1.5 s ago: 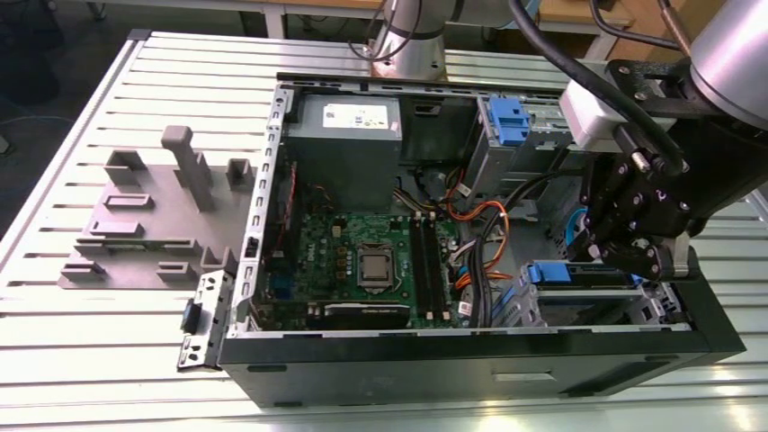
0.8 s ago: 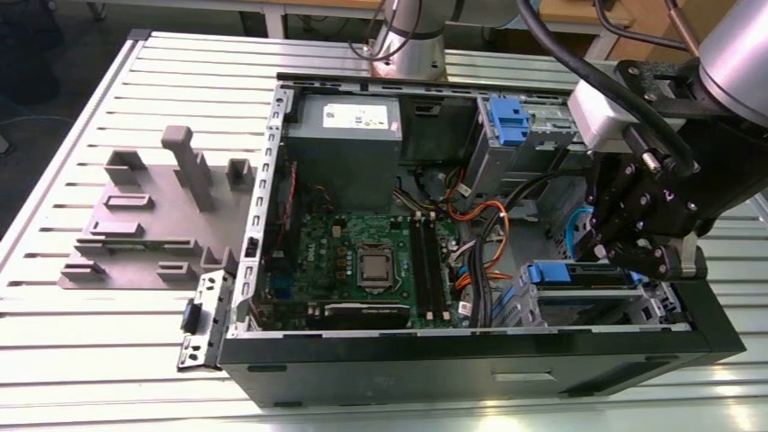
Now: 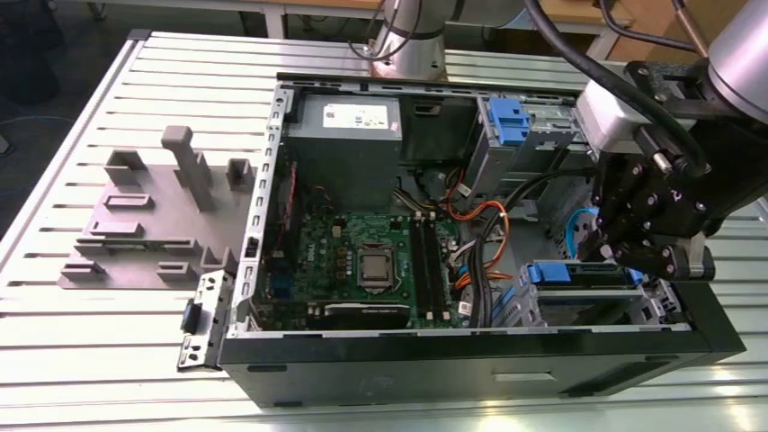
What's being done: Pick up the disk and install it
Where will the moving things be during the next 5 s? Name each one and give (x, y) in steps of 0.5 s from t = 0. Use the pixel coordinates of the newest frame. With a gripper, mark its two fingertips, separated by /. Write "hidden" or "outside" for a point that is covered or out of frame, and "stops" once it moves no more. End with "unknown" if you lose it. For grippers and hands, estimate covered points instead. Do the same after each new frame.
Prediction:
gripper: (590, 255)/(591, 256) (599, 255)/(599, 256) (609, 255)/(609, 256) (621, 255)/(622, 256) (627, 255)/(627, 256) (630, 254)/(631, 255) (634, 252)/(635, 253) (635, 248)/(636, 249) (636, 245)/(637, 246) (638, 241)/(638, 242) (638, 236)/(638, 237)

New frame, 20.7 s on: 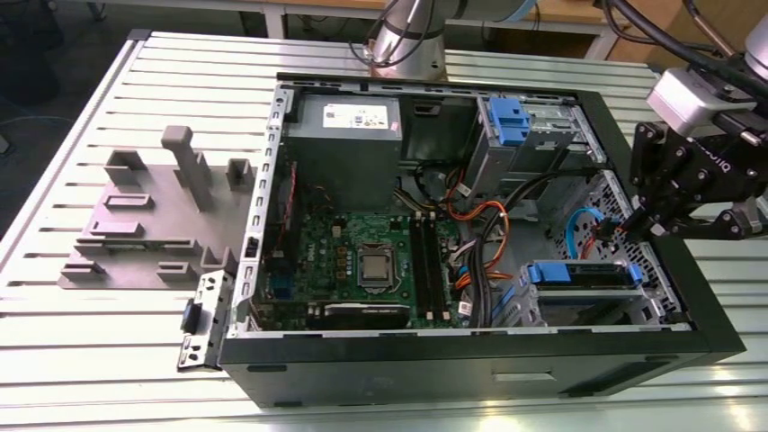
black SATA power connector with colored wires: (604, 230) (602, 230) (602, 230) (604, 230) (608, 236) (611, 239) (612, 241) (612, 241) (610, 243) (608, 245) (605, 248)
gripper: (634, 231)/(639, 238) (629, 232)/(634, 239) (626, 232)/(631, 239) (626, 236)/(631, 244) (626, 241)/(631, 248) (623, 243)/(628, 250) (624, 245)/(629, 253) (623, 246)/(628, 254) (622, 248)/(627, 255) (619, 253)/(624, 260) (614, 257)/(619, 265)

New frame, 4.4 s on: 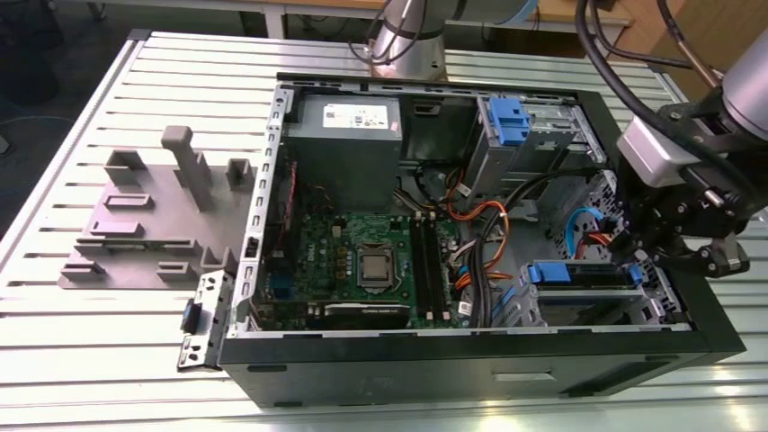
gripper: (620, 252)/(625, 260) (615, 256)/(620, 264) (612, 259)/(617, 267) (610, 260)/(614, 268) stops

